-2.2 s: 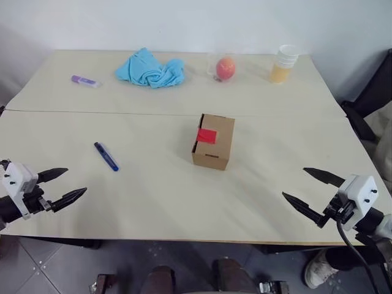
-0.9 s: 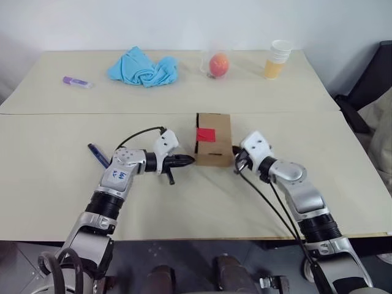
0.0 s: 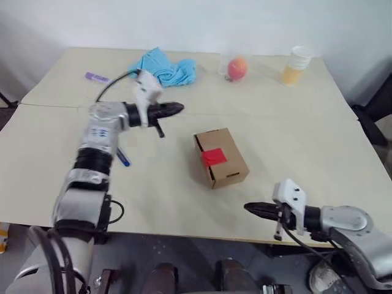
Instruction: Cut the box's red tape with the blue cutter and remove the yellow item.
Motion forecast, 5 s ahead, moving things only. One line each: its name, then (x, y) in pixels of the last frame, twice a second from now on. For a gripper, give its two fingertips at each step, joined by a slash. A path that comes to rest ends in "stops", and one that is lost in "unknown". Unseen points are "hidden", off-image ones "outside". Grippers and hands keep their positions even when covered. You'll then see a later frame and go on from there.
cardboard box with red tape: (221, 158) (223, 153) (225, 158) (228, 159) (229, 159) (231, 163) (233, 162) (236, 162) (243, 165) stops
left gripper: (184, 106)/(184, 108) (196, 135)/(196, 138) (195, 156)/(195, 158) (208, 118)/(208, 120) (213, 137)/(213, 139) (209, 162)/(209, 164) (199, 157)/(200, 161) (130, 153)/(140, 159) (17, 197)/(46, 202) (87, 164)/(117, 166) (107, 157)/(141, 156)
right gripper: (244, 205)/(244, 207) (239, 174)/(239, 176) (254, 169)/(254, 171) (251, 194)/(251, 195) (243, 178)/(243, 180) (251, 157)/(251, 159) (260, 146)/(258, 150) (273, 146)/(267, 162) (257, 147)/(247, 189) (258, 154)/(252, 195) (257, 158)/(252, 199)

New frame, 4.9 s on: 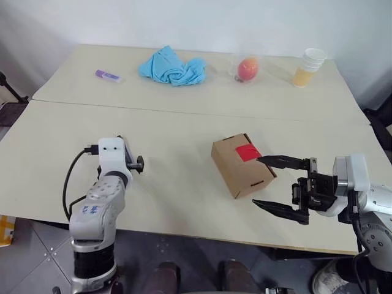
blue cutter: (125, 151) (130, 151) (130, 151) (130, 150) (160, 154) (202, 210) (216, 218) (217, 214) (218, 211) stops
left gripper: (105, 157)/(140, 156) (113, 156)/(142, 154) (119, 157)/(138, 155) (126, 158)/(134, 157) (155, 157)/(158, 161) (194, 204)/(192, 210) (207, 214)/(206, 219) (209, 211)/(207, 216) (210, 208)/(209, 214) stops
right gripper: (257, 159)/(252, 200) (260, 151)/(252, 193) (261, 149)/(251, 191) (261, 148)/(251, 189) (259, 158)/(250, 198) (247, 201)/(241, 233) (242, 213)/(241, 215) (239, 206)/(238, 209) (236, 203)/(235, 206) (235, 209)/(235, 212) (228, 210)/(227, 214)

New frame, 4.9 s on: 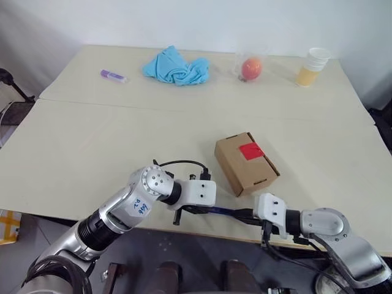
blue cutter: (217, 210) (219, 211) (220, 207) (222, 204) (224, 202) (225, 201) (225, 202) (222, 205) (271, 217) (331, 164) (300, 129)
left gripper: (209, 207)/(208, 213) (210, 208)/(209, 213) (212, 203)/(210, 209) (213, 198)/(212, 205) (214, 195)/(212, 203) (216, 195)/(215, 202) (217, 195)/(216, 202) (219, 191)/(215, 209) (173, 177)/(172, 184) (232, 155)/(232, 158) (243, 151)/(242, 153)
right gripper: (232, 211)/(231, 214) (212, 208)/(212, 211) (225, 203)/(219, 207) (239, 197)/(227, 204) (248, 192)/(233, 198) (239, 199)/(227, 205) (233, 200)/(230, 205) (232, 205)/(229, 209) (295, 218)/(292, 224) (363, 161)/(360, 167) (319, 123)/(317, 127)

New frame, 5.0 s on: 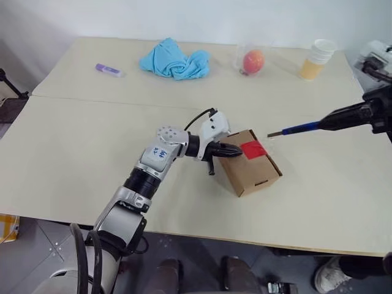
cardboard box with red tape: (249, 162) (248, 162) (247, 162) (246, 161) (244, 161) (243, 161) (243, 161) (242, 162) (241, 162) stops
blue cutter: (300, 129) (289, 130) (280, 132) (275, 135) (271, 136) (271, 139) (272, 143) (273, 146) (273, 151) (272, 153) (271, 155)
right gripper: (319, 123)/(317, 127) (307, 125)/(304, 129) (296, 127)/(294, 132) (290, 131)/(288, 135) (285, 133)/(282, 137) (285, 137)/(282, 142) (287, 144)/(284, 149) (289, 149)/(285, 155) (291, 156)/(285, 163) (290, 159)/(283, 167) (289, 160)/(282, 168)

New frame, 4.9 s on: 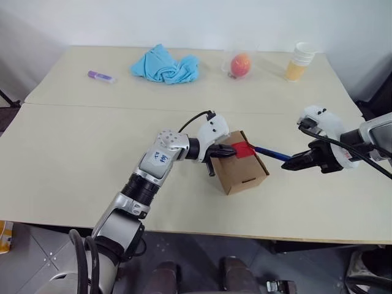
cardboard box with red tape: (238, 162) (238, 162) (238, 162) (241, 162) (236, 160) (239, 161) (232, 168) (224, 176) (227, 176) (217, 173) (217, 174)
blue cutter: (271, 153) (271, 161) (274, 167) (312, 127) (316, 159) hidden hidden (324, 168) (323, 168) (317, 165) (320, 166)
left gripper: (236, 151)/(236, 153) (236, 150)/(236, 153) (236, 150)/(236, 152) (226, 145)/(225, 146) (193, 155)/(192, 157) (200, 159)/(200, 160) (198, 171)/(198, 173) (197, 183)/(197, 185) (203, 182)/(203, 183) (195, 183)/(195, 185) (183, 188)/(183, 190)
right gripper: (288, 159)/(281, 167) (290, 166)/(283, 175) (293, 171)/(286, 179) (334, 137)/(325, 145) (325, 171)/(320, 174) (294, 146)/(290, 149) (269, 157)/(267, 160) (245, 168)/(244, 171) (251, 175)/(250, 178) (239, 173)/(237, 175) (241, 179)/(239, 182)

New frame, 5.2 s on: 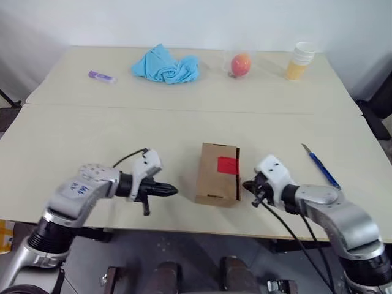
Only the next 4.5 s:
cardboard box with red tape: (218, 175) (217, 175) (220, 175) (223, 175) (225, 176) (224, 176) (223, 175) (219, 175) (210, 175) (211, 175)
blue cutter: (322, 167) (322, 166) (323, 167) (324, 168) (325, 168) (323, 167) (321, 166) (318, 165) (313, 163) (314, 164)
left gripper: (178, 190)/(178, 192) (206, 164)/(206, 167) (214, 167)/(213, 169) (216, 167)/(215, 169) (217, 167)/(217, 169) (216, 167)/(215, 169) (214, 167)/(213, 169) (212, 167)/(212, 169) stops
right gripper: (243, 183)/(242, 185) (248, 162)/(230, 171) (250, 161)/(234, 173) (252, 160)/(240, 176) (256, 160)/(245, 180) (261, 162)/(247, 176) (249, 174)/(247, 176) (242, 178)/(240, 180) (231, 176)/(230, 178) (225, 174)/(223, 176)

